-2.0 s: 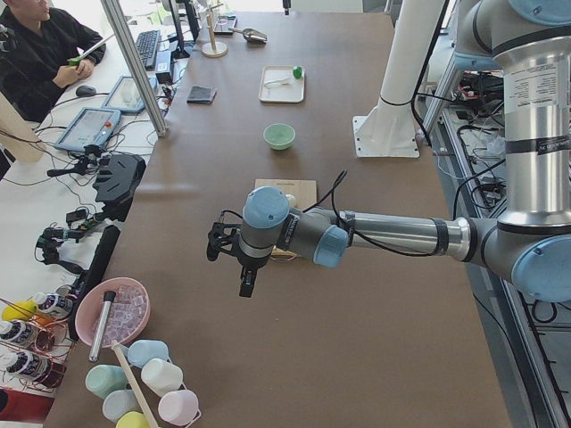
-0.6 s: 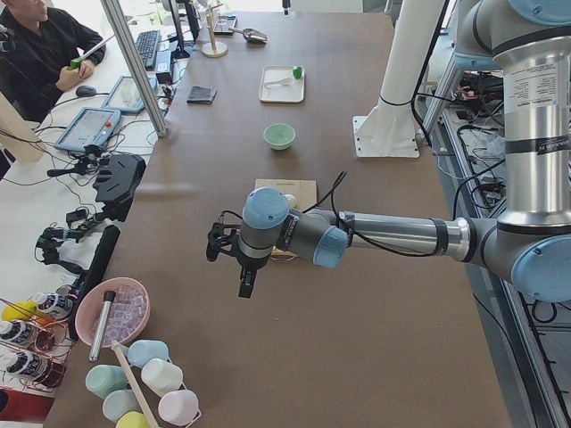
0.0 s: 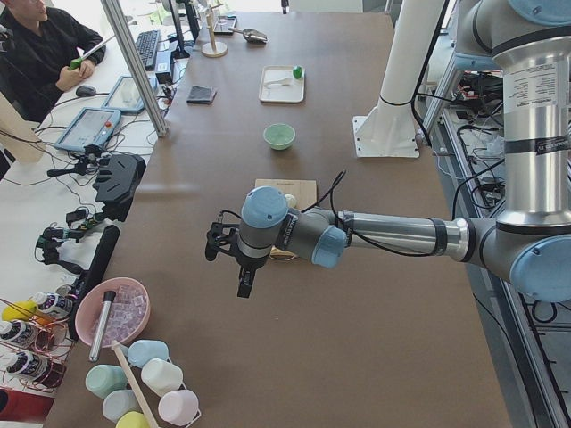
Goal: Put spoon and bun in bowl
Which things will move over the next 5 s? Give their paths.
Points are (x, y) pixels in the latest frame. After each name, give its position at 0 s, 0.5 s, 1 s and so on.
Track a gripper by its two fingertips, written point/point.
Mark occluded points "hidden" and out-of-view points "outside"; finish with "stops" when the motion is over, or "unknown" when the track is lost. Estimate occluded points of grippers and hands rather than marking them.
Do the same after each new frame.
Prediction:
robot's left gripper: (240, 289)/(246, 259) (225, 262)/(235, 235) (219, 247)/(230, 222) (213, 241)/(225, 217) (215, 238)/(227, 215) (219, 228)/(231, 206) (220, 219)/(232, 198) (220, 216)/(233, 195) (220, 216)/(233, 195) (226, 210)/(238, 190) (251, 209)/(261, 188)
robot's right gripper: (282, 15)/(284, 9) (270, 16)/(270, 9) (264, 33)/(262, 27) (263, 53)/(260, 46) (265, 72)/(262, 64) (269, 82)/(267, 73) (273, 86)/(270, 77) (273, 87)/(271, 80) (271, 85)/(271, 83) (263, 81)/(263, 80) (258, 81)/(259, 80)

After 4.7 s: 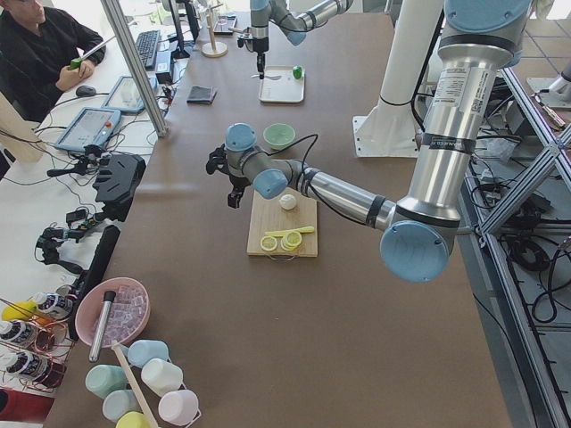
white spoon: (269, 78) (269, 83) (270, 89) (271, 94) (274, 101) (273, 111) (267, 120) (269, 131) (270, 136) stops
robot's left gripper: (235, 207)/(246, 186) (262, 210)/(270, 190) (278, 208)/(285, 188) (285, 206)/(290, 191) (282, 194)/(284, 190) (279, 187)/(280, 183) (278, 182)/(279, 179) (272, 157)/(273, 155) (275, 129)/(275, 127) (273, 126)/(273, 120) (267, 136)/(270, 117)
robot's right gripper: (261, 80)/(261, 79) (258, 85)/(259, 83) (260, 92)/(261, 90) (261, 96)/(262, 95) (265, 103)/(266, 102) (262, 114)/(263, 113) (259, 123)/(260, 122) (261, 119)/(265, 113) (263, 94)/(266, 87) (267, 75)/(268, 67) (268, 59)/(269, 52)

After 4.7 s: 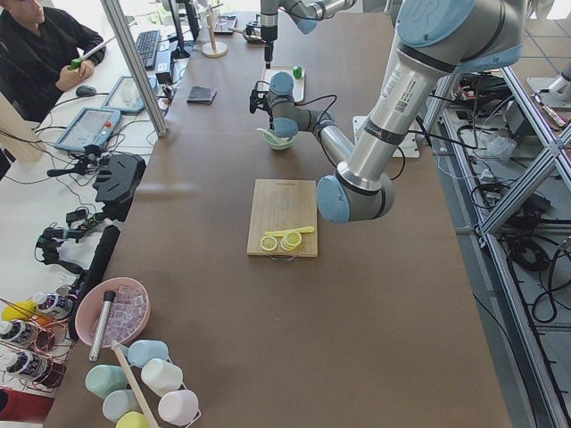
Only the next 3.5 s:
robot's left gripper: (271, 128)/(272, 120) (260, 143)/(265, 125) (230, 173)/(241, 155) (201, 227)/(214, 203) (199, 267)/(212, 239) (208, 304)/(220, 273) (219, 293)/(227, 262) (226, 291)/(232, 259)
robot's right gripper: (267, 68)/(269, 61) (270, 52)/(269, 44) (271, 38)/(269, 30) (272, 22)/(271, 15) (272, 14)/(272, 7) stops

